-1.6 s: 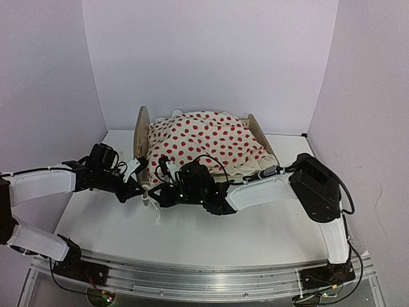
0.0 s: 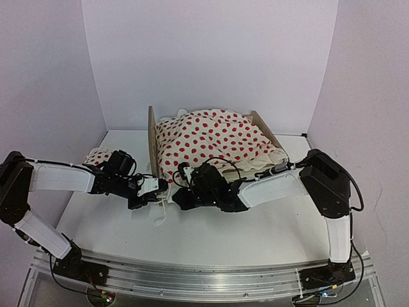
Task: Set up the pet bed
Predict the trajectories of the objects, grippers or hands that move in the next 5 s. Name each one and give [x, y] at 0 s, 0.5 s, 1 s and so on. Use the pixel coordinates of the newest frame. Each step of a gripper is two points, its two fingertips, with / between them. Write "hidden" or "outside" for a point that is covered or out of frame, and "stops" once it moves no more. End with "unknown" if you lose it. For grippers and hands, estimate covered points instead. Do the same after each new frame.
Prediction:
robot's left gripper: [157, 199]/[157, 200] [158, 200]/[158, 200] [160, 200]/[160, 200] [162, 202]/[162, 203] [160, 197]/[160, 198] [157, 195]/[157, 195] [159, 195]/[159, 195] [160, 195]/[160, 195] [162, 195]/[162, 195] stops
robot's right gripper: [173, 198]/[175, 198] [161, 197]/[166, 197] [158, 196]/[164, 196] [155, 189]/[159, 189] [162, 197]/[166, 197] [167, 200]/[172, 199] [161, 192]/[165, 192] [163, 196]/[169, 195] [173, 195]/[178, 195] [170, 196]/[175, 196] [164, 197]/[168, 198]

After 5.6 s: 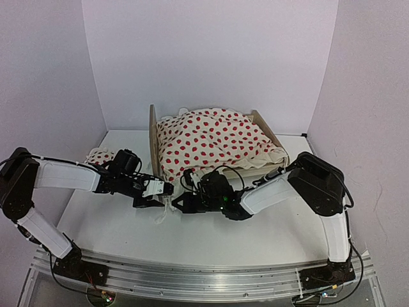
robot's left gripper: [164, 192]/[163, 205] [162, 201]/[161, 213] [160, 209]/[161, 220] [162, 214]/[163, 222] [144, 212]/[144, 212] [136, 206]/[136, 206] [138, 202]/[138, 202] [139, 201]/[139, 201] [139, 207]/[139, 208] [140, 207]/[140, 212] [151, 192]/[149, 209]
robot's right gripper: [173, 203]/[174, 203] [179, 199]/[179, 199] [178, 200]/[178, 200] [178, 200]/[178, 200] [182, 192]/[182, 191] [198, 157]/[198, 157] [213, 146]/[213, 146] [213, 139]/[213, 139] [167, 177]/[167, 177] [152, 229]/[160, 222] [236, 144]/[250, 145]

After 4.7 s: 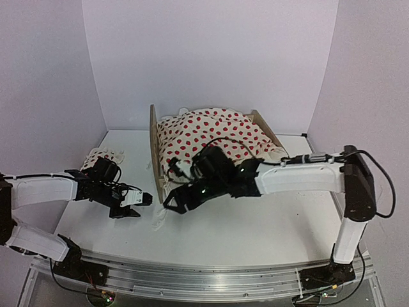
wooden pet bed frame: [217, 153] [217, 153] [217, 153] [217, 153] [217, 153] [217, 153] [207, 155] [189, 157] [183, 159] stops
large strawberry-print cushion with ties: [214, 146] [214, 146] [214, 146] [215, 148] [215, 150] [216, 153] [207, 156] [190, 160] [183, 162] stops
robot's left gripper: [139, 205]/[139, 216] [194, 177]/[191, 198] [226, 158]/[229, 173] [221, 172]/[221, 173] [209, 174]/[208, 182] [210, 146]/[211, 167] [156, 116]/[163, 133] [121, 103]/[129, 118] [126, 95]/[134, 112] [212, 149]/[212, 171] [226, 171]/[228, 189]
robot's right gripper: [165, 205]/[180, 197] [271, 141]/[285, 145] [263, 151]/[277, 153] [266, 158]/[266, 158] [271, 160]/[279, 162] [277, 133]/[291, 136] [274, 149]/[278, 150] [257, 162]/[265, 163] [255, 166]/[266, 169] [254, 203]/[263, 205] [247, 216]/[256, 216]

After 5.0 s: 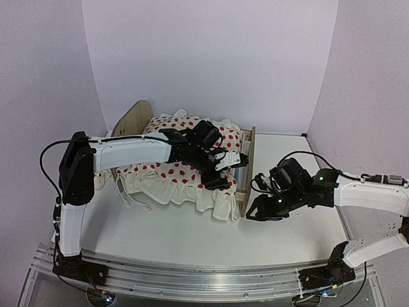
large strawberry-print cushion with ties: [183, 162] [182, 161] [179, 155] stops
robot's left gripper: [226, 171]/[228, 189] [220, 176]/[220, 176] [208, 140]/[208, 140] [209, 142]/[209, 142] [209, 142]/[209, 142] [209, 143]/[209, 144] [206, 148]/[206, 149] stops
robot's right gripper: [247, 216]/[256, 216] [239, 217]/[246, 216] [232, 183]/[238, 182] [221, 189]/[227, 187] [218, 185]/[223, 183] [225, 183]/[225, 183] [229, 198]/[231, 197] [223, 179]/[231, 177] [218, 172]/[225, 170] [220, 171]/[227, 169] [221, 174]/[226, 173]

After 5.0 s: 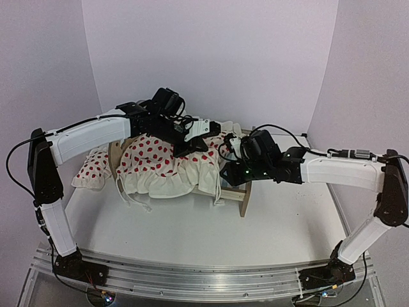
robot's left gripper: [207, 150]/[207, 150] [206, 150]/[206, 150] [207, 149]/[207, 150] [207, 149]/[207, 149] [207, 149]/[207, 149] [207, 149]/[207, 149] [206, 149]/[206, 149] [204, 152]/[204, 153] [192, 157]/[192, 173] [194, 202]/[194, 213] [206, 201]/[206, 206]
robot's right gripper: [221, 174]/[227, 172] [218, 177]/[223, 175] [221, 190]/[226, 188] [216, 189]/[220, 187] [218, 186]/[218, 186] [229, 174]/[229, 174] [242, 161]/[242, 161] [219, 191]/[219, 191] [211, 188]/[211, 188] [209, 185]/[209, 185] [208, 183]/[208, 183]

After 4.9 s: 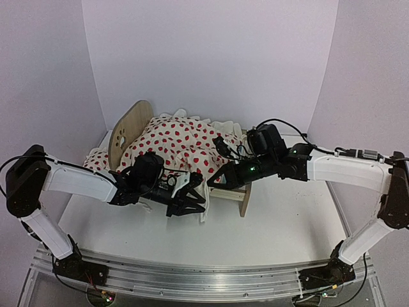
robot's left gripper: [204, 201]/[204, 209] [206, 198]/[206, 203] [206, 194]/[206, 201] [208, 198]/[208, 198] [197, 195]/[197, 195] [188, 195]/[188, 195] [194, 197]/[194, 197] [197, 196]/[197, 196] [197, 196]/[197, 196] [200, 202]/[200, 202] [209, 200]/[203, 218]
robot's right gripper: [209, 184]/[209, 184] [208, 183]/[208, 183] [210, 182]/[210, 182] [210, 182]/[210, 182] [230, 185]/[230, 185] [238, 175]/[238, 175] [245, 146]/[245, 146] [254, 147]/[254, 147] [246, 171]/[248, 169] [242, 177]/[260, 169] [246, 180]/[261, 179]

